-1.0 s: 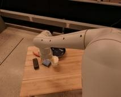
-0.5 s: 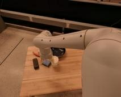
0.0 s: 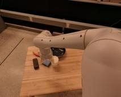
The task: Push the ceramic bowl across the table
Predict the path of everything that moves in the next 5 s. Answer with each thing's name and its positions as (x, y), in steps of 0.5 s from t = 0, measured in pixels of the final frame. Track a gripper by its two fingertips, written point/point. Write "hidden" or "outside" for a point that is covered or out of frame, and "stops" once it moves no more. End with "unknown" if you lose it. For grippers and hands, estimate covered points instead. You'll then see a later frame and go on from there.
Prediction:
robot's right gripper: (42, 64)/(54, 63) (42, 64)/(54, 63) (39, 54)/(51, 53) (39, 51)/(50, 50) (49, 48)/(60, 47) (50, 47)/(60, 47) (51, 51)/(60, 52) (49, 56)/(59, 55) (51, 59)/(60, 58) stops

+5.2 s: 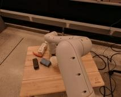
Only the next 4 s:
black ceramic bowl: (57, 51) (57, 51) (58, 47) (58, 47) (58, 46) (58, 46) hidden hidden (58, 45)
robot's right gripper: (51, 60)/(60, 60) (54, 60)/(63, 60) (51, 53)/(60, 51) (49, 51)/(57, 48) (49, 51)/(57, 48) (49, 54)/(57, 51) (50, 57)/(58, 55) (54, 50)/(62, 48) (50, 41)/(56, 36)

